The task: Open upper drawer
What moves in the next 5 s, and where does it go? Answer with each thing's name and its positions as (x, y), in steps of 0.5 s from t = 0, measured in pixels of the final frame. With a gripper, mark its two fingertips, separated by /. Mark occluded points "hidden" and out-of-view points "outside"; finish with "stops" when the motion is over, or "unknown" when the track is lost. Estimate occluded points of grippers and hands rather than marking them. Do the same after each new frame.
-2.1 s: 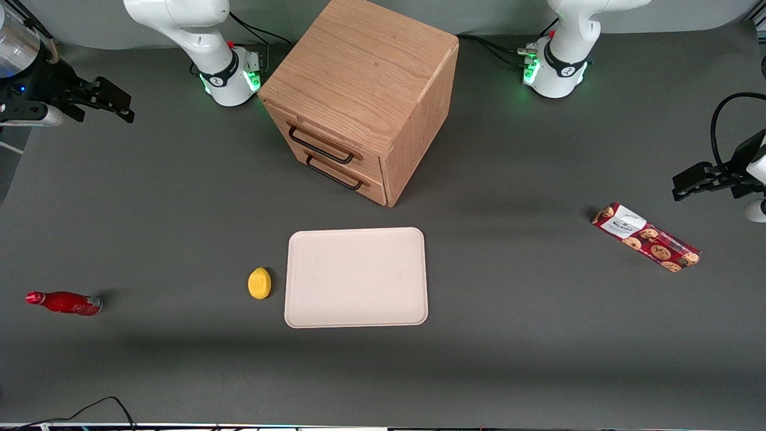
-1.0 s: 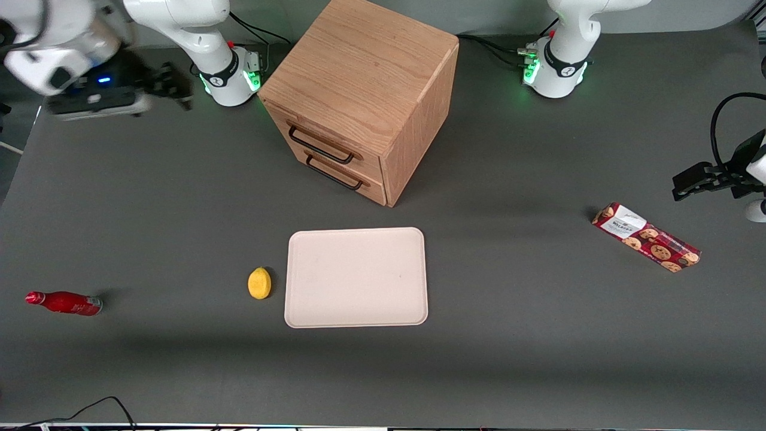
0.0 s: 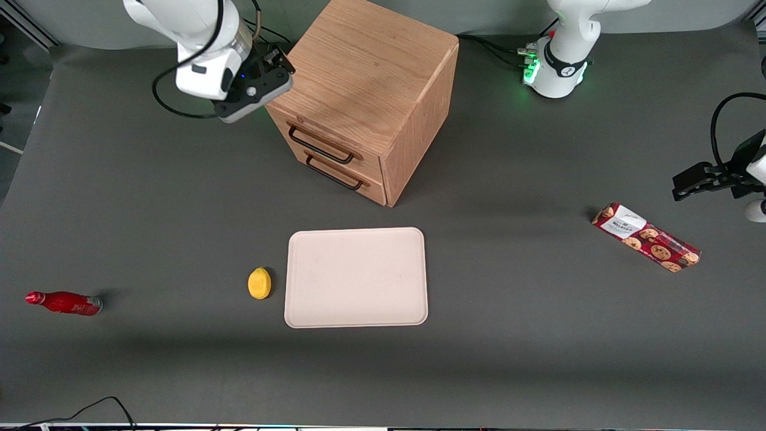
wooden upper drawer with black handle: (357, 96) (357, 96) (357, 96) (357, 96) (357, 96) (357, 96) (354, 100) (348, 109) (337, 126) (327, 141) (319, 152)
gripper: (247, 111)/(286, 88) (285, 149)/(309, 114) (294, 168)/(314, 134) (298, 175)/(319, 143) (300, 177)/(321, 146) (302, 173)/(322, 143) (303, 178)/(323, 148) (289, 191)/(310, 162) (276, 210)/(297, 180) (262, 230)/(283, 201) (254, 243)/(276, 213)

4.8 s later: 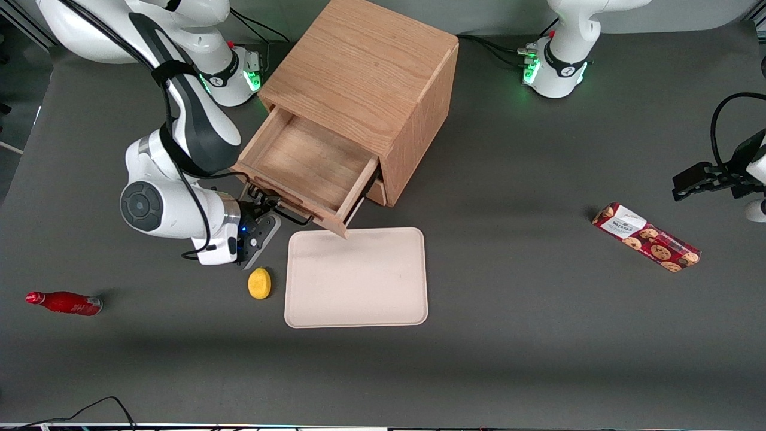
wooden upper drawer with black handle: (322, 148) (314, 159) (308, 167) (306, 172) (303, 176) (300, 180) stops
gripper: (259, 238)/(280, 209) (248, 248)/(269, 218) (244, 257)/(265, 226) (244, 264)/(265, 232) (240, 268)/(260, 237) (237, 273)/(258, 242) (234, 276)/(254, 244) (233, 275)/(254, 243) (225, 269)/(247, 237) (213, 254)/(236, 220) (163, 193)/(200, 162)

